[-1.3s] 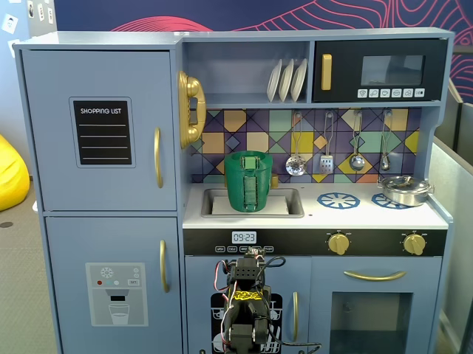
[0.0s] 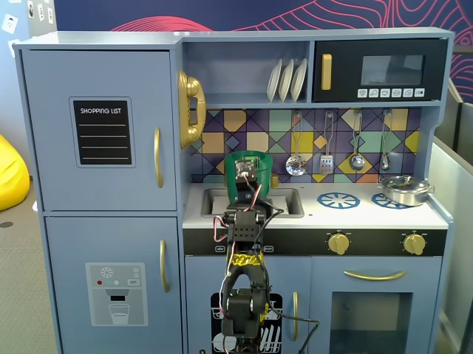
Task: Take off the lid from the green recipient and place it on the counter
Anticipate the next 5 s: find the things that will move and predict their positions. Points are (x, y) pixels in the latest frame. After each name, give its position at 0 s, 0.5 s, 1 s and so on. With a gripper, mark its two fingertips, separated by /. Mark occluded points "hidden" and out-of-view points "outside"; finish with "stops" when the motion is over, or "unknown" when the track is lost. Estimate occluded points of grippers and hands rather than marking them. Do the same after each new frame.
green lid: (248, 160) (248, 160) (248, 160) (249, 160) (249, 159) (254, 152) (316, 160) (335, 185) (336, 203) stops
black robot gripper: (247, 198)/(247, 187) (248, 184)/(248, 171) (250, 171)/(250, 156) (250, 168)/(249, 156) (250, 166)/(248, 156) (253, 159)/(251, 149) (310, 169)/(309, 159) (328, 193)/(328, 183) (331, 210)/(332, 199) (328, 208)/(331, 197) (304, 215)/(306, 204)

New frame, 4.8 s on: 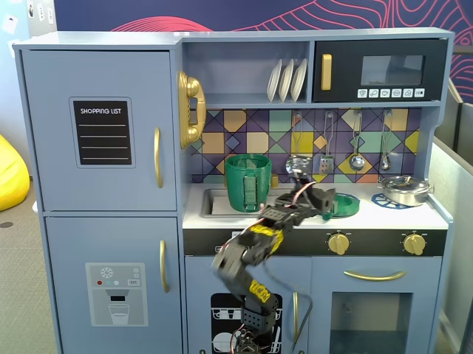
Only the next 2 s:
black robot gripper: (325, 204)/(328, 192) (273, 232)/(273, 221) (246, 260)/(246, 252) (247, 268)/(247, 262) (249, 269)/(249, 264)

